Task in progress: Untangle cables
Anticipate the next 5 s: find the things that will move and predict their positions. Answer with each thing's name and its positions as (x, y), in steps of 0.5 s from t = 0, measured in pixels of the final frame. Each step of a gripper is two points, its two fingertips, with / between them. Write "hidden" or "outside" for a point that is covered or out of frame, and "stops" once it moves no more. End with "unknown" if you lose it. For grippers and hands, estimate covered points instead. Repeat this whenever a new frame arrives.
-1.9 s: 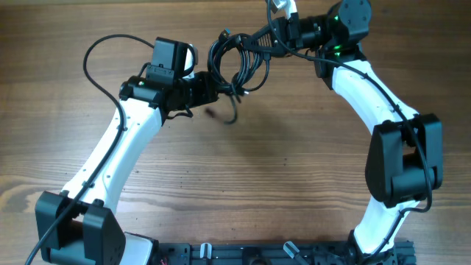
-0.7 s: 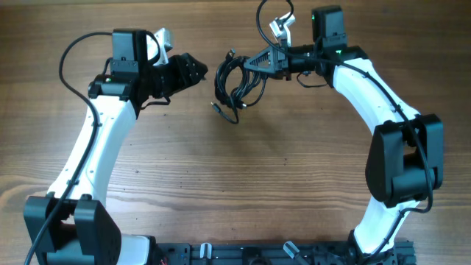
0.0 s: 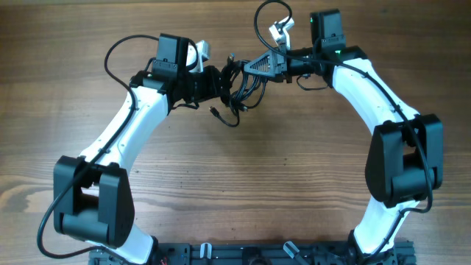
tangled black cable bundle: (238, 85) (233, 84) (225, 82) (219, 77) (219, 78) (220, 79) (223, 77) (224, 82) (217, 100) (225, 110) (226, 114)
robot's left gripper: (224, 86)/(230, 84) (221, 84)/(222, 84) (207, 74)/(208, 74) (211, 77)/(212, 76) (210, 82)/(210, 81) (218, 82)/(218, 81) (196, 63)/(196, 62) (163, 66)/(163, 65) (174, 90)/(174, 90) (209, 71)/(209, 71) (206, 97)/(212, 92)
robot's right gripper: (246, 70)/(246, 71) (254, 85)/(255, 86) (260, 81)/(270, 84) (226, 88)/(235, 90) (226, 82)/(235, 85) (235, 85)/(236, 86) (252, 87)/(253, 88) (265, 85)/(266, 86) (282, 80)/(283, 80) (277, 82)/(279, 82) (276, 79)/(282, 80)

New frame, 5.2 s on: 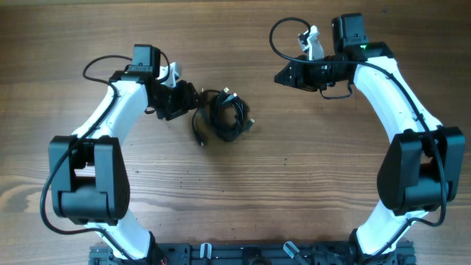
tangled black cable bundle: (224, 116) (222, 118) (222, 119) (222, 118) (222, 117) (223, 108) (224, 92) (228, 98) (231, 103) (229, 104) (228, 106)
robot's left gripper: (188, 110)/(203, 103) (206, 96)/(220, 94) (211, 107)/(220, 103) (210, 111)/(216, 108) (210, 110)/(213, 109) (213, 107)/(213, 107) (204, 89)/(204, 88) (220, 94)/(220, 94) (223, 95)/(223, 94) stops
robot's right gripper: (276, 79)/(284, 81) (276, 80)/(285, 82) (278, 82)/(288, 84) (278, 82)/(288, 84) (278, 82)/(289, 84) (278, 83)/(289, 86) (237, 93)/(245, 93) (216, 91)/(227, 93) (233, 94)/(245, 97) (229, 100)/(243, 102) (237, 104)/(237, 104)

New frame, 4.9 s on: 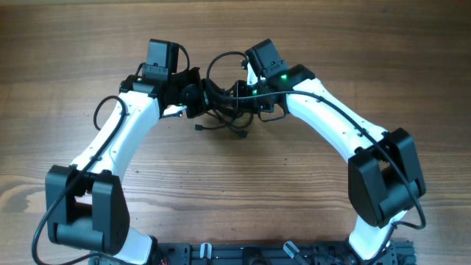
tangled black cable bundle: (227, 107) (230, 103) (227, 104) (238, 93) (238, 115) (237, 123) (237, 130) (229, 125) (233, 120) (236, 116) (237, 116)
robot's left gripper: (224, 95)/(224, 95) (224, 93)/(224, 93) (213, 109)/(213, 109) (232, 97)/(232, 97) (230, 116)/(230, 116) (227, 125)/(227, 125) (227, 125)/(227, 125) (226, 120)/(226, 120) (187, 89)/(197, 89) (231, 116)/(237, 115) (219, 125)/(236, 111)
robot's right gripper: (235, 105)/(236, 105) (265, 93)/(265, 93) (269, 85)/(270, 85) (256, 85)/(264, 84) (247, 87)/(258, 84) (243, 108)/(254, 95) (245, 126)/(251, 114) (241, 115)/(241, 114) (251, 106)/(251, 105) stops

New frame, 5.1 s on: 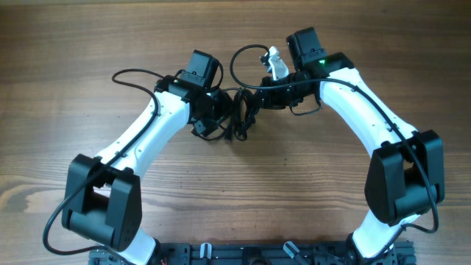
tangled black cable bundle: (237, 116) (238, 116) (235, 117) (233, 119) (235, 121) (238, 121) (242, 120) (249, 119) (260, 117) (267, 116) (272, 116)
robot's left gripper: (219, 125)/(236, 112) (222, 125)/(223, 124) (178, 92)/(178, 92) (205, 99)/(205, 99) (182, 96)/(194, 90) (233, 120)/(243, 115) (240, 119)/(250, 111) (247, 119)/(257, 113) (259, 124)/(269, 117) (261, 125)/(272, 119) (269, 130)/(278, 125)
robot's right gripper: (251, 104)/(252, 104) (251, 104)/(252, 104) (253, 106)/(254, 106) (253, 110)/(253, 110) (254, 110)/(254, 110) (253, 109)/(254, 109) (253, 110)/(254, 109) (257, 109)/(257, 109) (273, 106)/(273, 106) (292, 115)/(293, 115) (292, 116)/(293, 116)

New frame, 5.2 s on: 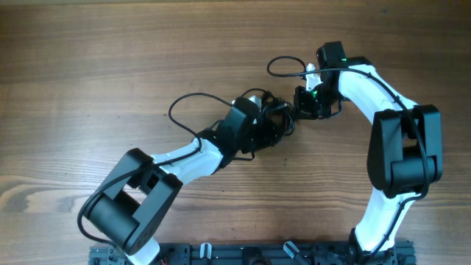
tangled black cable bundle: (274, 116) (267, 109) (255, 98) (243, 106) (228, 122) (224, 125) (224, 121) (230, 111) (229, 103) (274, 100) (291, 104)
robot's left gripper: (274, 135)/(283, 131) (279, 130)/(279, 130) (240, 79)/(241, 79) (182, 93)/(182, 93) (197, 103)/(197, 103) (208, 94)/(208, 94) (202, 91)/(202, 91) (194, 98)/(195, 98) (155, 124)/(155, 124) (139, 119)/(139, 119) (129, 108)/(129, 108)
robot's right gripper: (292, 116)/(293, 116) (290, 116)/(291, 116) (279, 116)/(280, 116) (272, 117)/(273, 117) (270, 107)/(279, 108) (245, 120)/(254, 115) (223, 130)/(233, 118) (227, 115)/(227, 115) (275, 71)/(275, 71) (314, 77)/(315, 77) (322, 71)/(322, 71)

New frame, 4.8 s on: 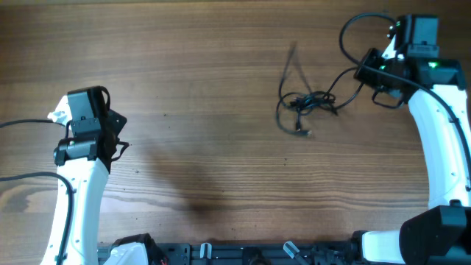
tangled black cable bundle: (309, 99) (265, 110) (270, 110) (268, 109) (251, 102) (217, 107) (184, 113) (197, 97) (210, 82) (222, 73) (225, 85)
robot's left gripper: (105, 124)/(105, 124) (177, 105)/(182, 101) (244, 116)/(257, 115) (248, 122)/(259, 121) (220, 103)/(220, 102) (167, 116)/(167, 116) (159, 114)/(159, 113) (191, 85)/(191, 85) (204, 70)/(204, 70) (203, 49)/(204, 49) (199, 47)/(199, 47)
robot's right gripper: (361, 70)/(362, 71) (284, 75)/(285, 75) (285, 76)/(285, 76) (285, 78)/(286, 78) (308, 77)/(308, 77) (362, 73)/(362, 74) (369, 79)/(377, 85) (291, 77)/(302, 78) (262, 79)/(271, 77) (250, 79)/(263, 72) (230, 98)/(242, 77)

